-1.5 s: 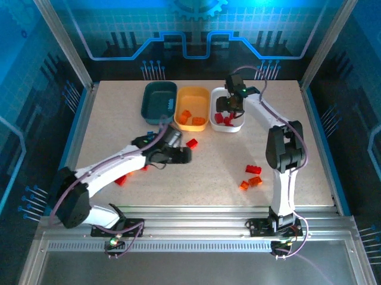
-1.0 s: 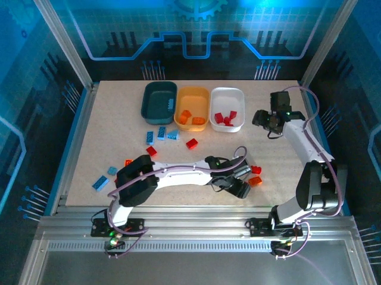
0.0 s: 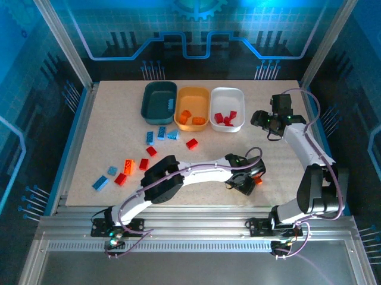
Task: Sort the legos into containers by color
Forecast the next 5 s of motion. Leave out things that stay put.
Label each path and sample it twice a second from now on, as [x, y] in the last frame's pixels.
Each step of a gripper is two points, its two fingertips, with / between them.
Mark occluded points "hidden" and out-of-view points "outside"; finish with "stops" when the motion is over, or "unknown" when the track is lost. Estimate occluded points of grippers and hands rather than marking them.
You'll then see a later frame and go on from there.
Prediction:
robot's left gripper: [235, 184]/[246, 190] [237, 183]/[243, 187] [218, 163]/[224, 165] [194, 109]/[200, 110] [186, 112]/[201, 112] [168, 134]/[188, 132] [158, 169]/[177, 164] [157, 172]/[174, 168] [156, 173]/[174, 169] stops
robot's right gripper: [256, 120]/[268, 125] [255, 119]/[267, 124] [253, 119]/[265, 125] [248, 126]/[260, 131] [248, 127]/[261, 132] [251, 160]/[265, 169] [252, 179]/[263, 186] [249, 177]/[261, 185] [248, 176]/[261, 184] [253, 178]/[260, 182] [255, 174]/[261, 177]

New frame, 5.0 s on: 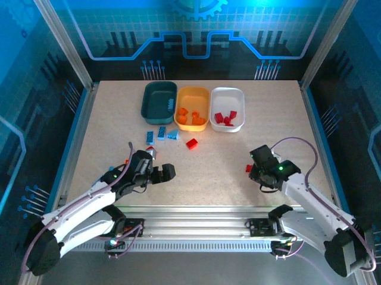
robot's left gripper: [155, 175]/[173, 171] [150, 168]/[166, 159] [153, 170]/[164, 157] [154, 171]/[165, 158] [168, 176]/[181, 167] [168, 176]/[181, 167] [167, 176]/[180, 166] [158, 165]/[172, 153] [134, 165]/[147, 150] [135, 167]/[151, 156] [137, 163]/[153, 159]
robot's right gripper: [255, 174]/[261, 177] [218, 135]/[224, 136] [190, 112]/[195, 112] [190, 112]/[202, 111] [233, 154]/[254, 157] [244, 167]/[265, 172] [246, 167]/[259, 169] [241, 144]/[254, 146] [225, 109]/[237, 110] [222, 108]/[237, 109] [221, 118]/[236, 119]

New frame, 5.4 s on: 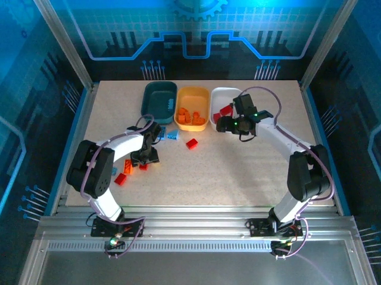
red lego: [144, 164] [152, 169] [189, 141] [205, 129] [211, 126] [217, 124] stops
long orange lego: [129, 167] [129, 167] [129, 167] [129, 167] [129, 167] [129, 167] [129, 167] [131, 166] [133, 165] [140, 157] [163, 132]
robot's left gripper: [139, 165]/[152, 162] [148, 167]/[154, 166] [186, 139]/[192, 139] [218, 121]/[224, 121] [224, 112]/[232, 112] [210, 112]/[224, 112] [130, 156]/[145, 147] [120, 165]/[134, 155] [128, 165]/[140, 156] [133, 163]/[138, 159] [162, 120]/[168, 118]
robot's right gripper: [220, 127]/[235, 129] [220, 126]/[234, 127] [224, 130]/[238, 133] [234, 136]/[254, 140] [241, 141]/[261, 146] [240, 141]/[260, 145] [218, 147]/[237, 147] stops

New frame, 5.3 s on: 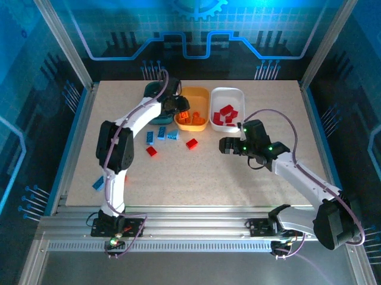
long orange lego: [184, 112] hidden hidden hidden [192, 121] hidden [192, 121] stops
red lego: [192, 144] hidden hidden hidden [189, 144] hidden hidden [226, 118] stops
robot's left gripper: [180, 110]/[186, 108] [181, 105]/[198, 100] [129, 150]/[145, 138] [126, 156]/[142, 144] [126, 157]/[143, 145] [129, 164]/[145, 151] [138, 168]/[153, 156] [139, 142]/[152, 135] [143, 140]/[154, 138] [145, 142]/[150, 140] [147, 119]/[152, 118]
robot's right gripper: [223, 144]/[242, 144] [218, 147]/[237, 146] [188, 147]/[207, 149] [177, 141]/[193, 141] [184, 141]/[191, 140] [194, 125]/[201, 123] [225, 111]/[236, 112] [226, 114]/[240, 117] [230, 127]/[244, 130] [230, 127]/[245, 130] [216, 143]/[233, 143]

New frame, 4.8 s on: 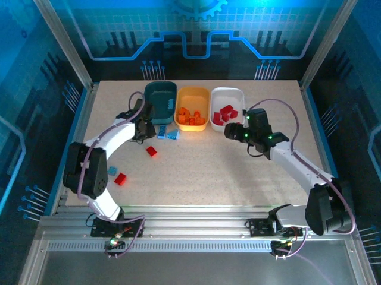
long blue lego: [162, 132] [162, 132] [162, 132] [162, 132] [162, 132] [162, 132] [163, 132] [164, 132] hidden hidden [159, 145]
robot's left gripper: [143, 136]/[148, 134] [157, 103]/[163, 101] [157, 106]/[169, 103] [158, 123]/[170, 121] [157, 135]/[167, 134] [155, 133]/[165, 132] [159, 131]/[168, 130] [159, 133]/[168, 131] [162, 134]/[168, 133] [157, 143]/[163, 142] [153, 147]/[164, 145]
robot's right gripper: [228, 130]/[242, 132] [208, 144]/[226, 142] [209, 145]/[228, 144] stops

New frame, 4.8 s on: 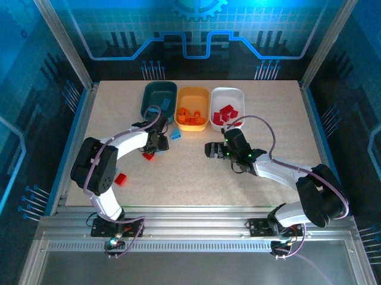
long blue lego: [158, 145] [160, 145] [159, 127] [160, 114] hidden hidden hidden [162, 117] stops
sloped blue lego: [176, 134] [176, 134] [176, 134] [176, 134] hidden hidden hidden hidden hidden hidden [165, 112]
robot's left gripper: [152, 149]/[163, 147] [156, 147]/[161, 146] [152, 110]/[158, 108] [150, 110]/[166, 105] [167, 127]/[186, 127] [168, 136]/[184, 139] [168, 134]/[179, 136] [169, 137]/[176, 138] [161, 123]/[169, 124] [157, 107]/[167, 106] [139, 125]/[157, 118]

